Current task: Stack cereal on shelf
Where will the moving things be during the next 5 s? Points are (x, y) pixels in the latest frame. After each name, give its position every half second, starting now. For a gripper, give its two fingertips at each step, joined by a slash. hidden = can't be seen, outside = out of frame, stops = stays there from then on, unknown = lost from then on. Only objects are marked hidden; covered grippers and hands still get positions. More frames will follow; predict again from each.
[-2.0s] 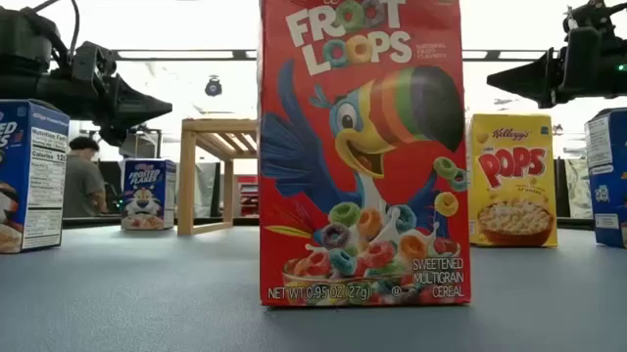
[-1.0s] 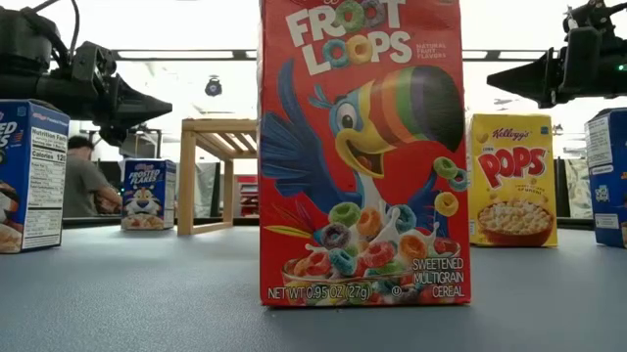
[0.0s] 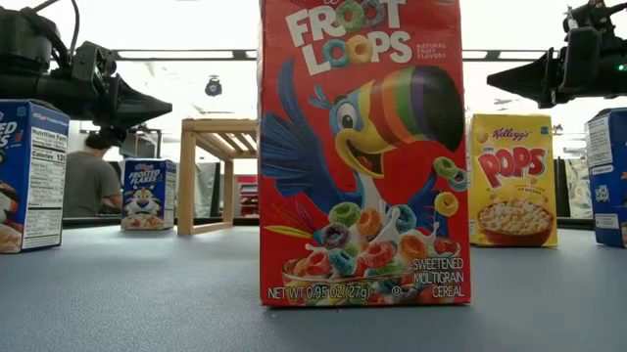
robot's left gripper: (171, 109)/(171, 109) (171, 109)/(171, 109) (171, 109)/(171, 109) (171, 109)/(171, 109) (171, 106)/(171, 106) (169, 82)/(169, 82) (137, 59)/(138, 58) (134, 92)/(147, 87) (144, 114)/(156, 117) (157, 119)/(160, 120) (152, 143)/(147, 142)

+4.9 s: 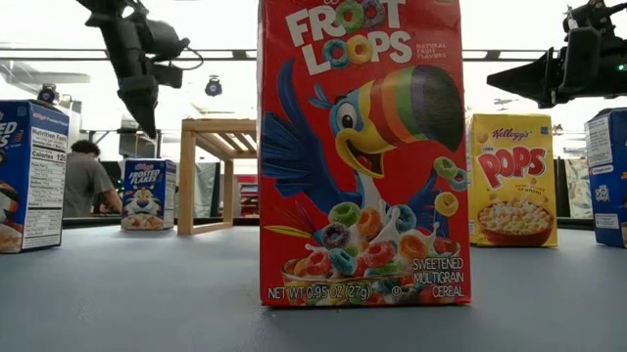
blue Frosted Flakes cereal box: (149, 195) (149, 195) (149, 195) (149, 195) (149, 195) (150, 186) (159, 159) (176, 115) (189, 105) (198, 101) (210, 92)
robot's left gripper: (152, 138)/(150, 137) (153, 141)/(144, 140) (156, 149)/(149, 148) (151, 159)/(142, 158) (152, 168)/(143, 168) (156, 166)/(150, 166) (166, 130)/(163, 129) (175, 88)/(172, 87) (188, 88)/(185, 86) (191, 85)/(189, 82) (202, 76)/(200, 74)

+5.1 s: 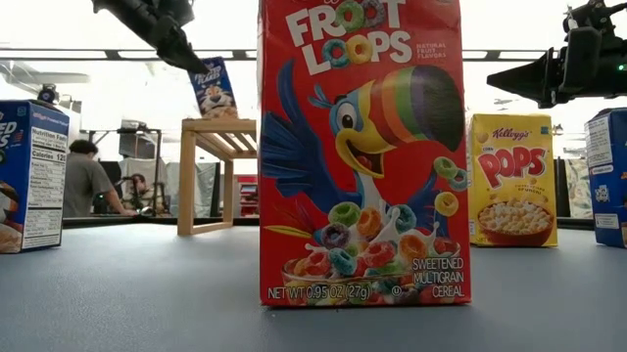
blue Frosted Flakes cereal box: (213, 90) (227, 91) (235, 92) (245, 106) (247, 110) stops
robot's left gripper: (206, 73)/(204, 71) (220, 74)/(219, 72) (231, 76)/(229, 72) (247, 89)/(244, 85) (247, 98)/(244, 94) (248, 98)/(245, 93) (244, 90)/(240, 84) (228, 52)/(224, 46) (215, 39)/(212, 31) (207, 37)/(204, 30) (197, 42)/(195, 36)

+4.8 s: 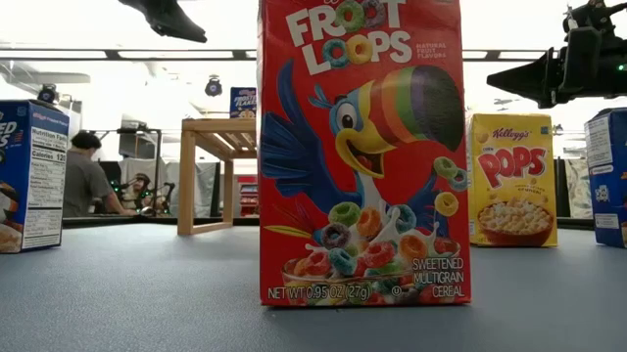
robot's left gripper: (202, 40)/(199, 35) (196, 38)/(192, 32) (200, 25)/(194, 16) (197, 6)/outside outside outside outside outside outside outside (176, 3)/outside
robot's right gripper: (480, 91)/(480, 91) (480, 91)/(480, 91) (480, 91)/(480, 91) (480, 91)/(480, 91) (480, 91)/(480, 91) (480, 91)/(480, 91) (480, 91)/(480, 91) (480, 80)/(480, 80) (479, 79)/(479, 79) (478, 65)/(478, 66) (465, 66)/(463, 72)

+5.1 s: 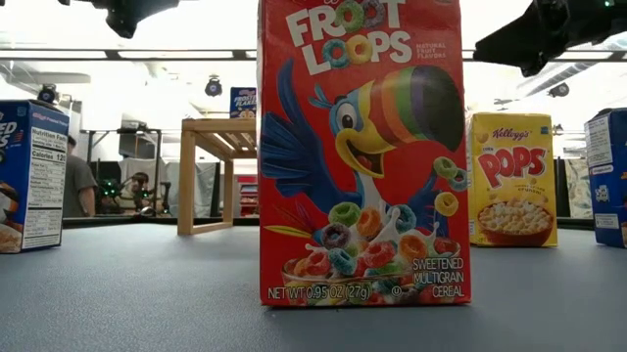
robot's left gripper: (177, 4)/outside (165, 4)/outside (165, 8)/outside (167, 14)/outside (167, 15)/outside (167, 17)/outside (167, 19)/(158, 0) (167, 30)/(163, 15) stops
robot's right gripper: (461, 68)/(459, 74) (460, 82)/(457, 88) (469, 78)/(463, 86) (461, 88)/(455, 96) (455, 84)/(447, 93) (450, 79)/(443, 88) (469, 95)/(459, 103) (484, 100)/(471, 109) (489, 98)/(475, 108) (495, 95)/(480, 106) (504, 74)/(486, 88)

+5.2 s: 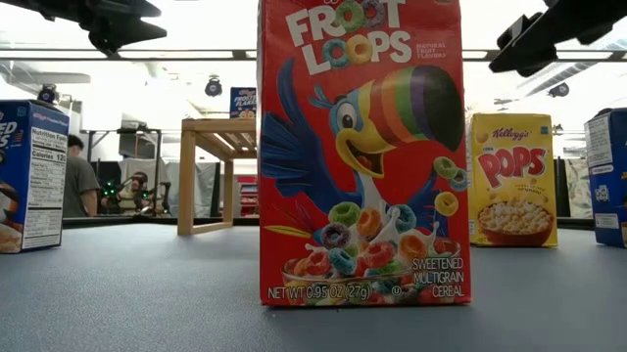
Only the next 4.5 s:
yellow Corn Pops cereal box: (511, 180) (511, 180) (511, 180) (511, 180) (511, 180) (511, 180) (511, 180) (511, 177) (510, 170) (510, 163)
robot's right gripper: (508, 51)/(487, 69) (511, 71)/(490, 86) (508, 81)/(488, 93) (508, 83)/(488, 95) (511, 84)/(485, 97) (513, 96)/(481, 112) (512, 140)/(482, 147) (508, 158)/(479, 163) (500, 163)/(479, 166) (494, 144)/(481, 148)

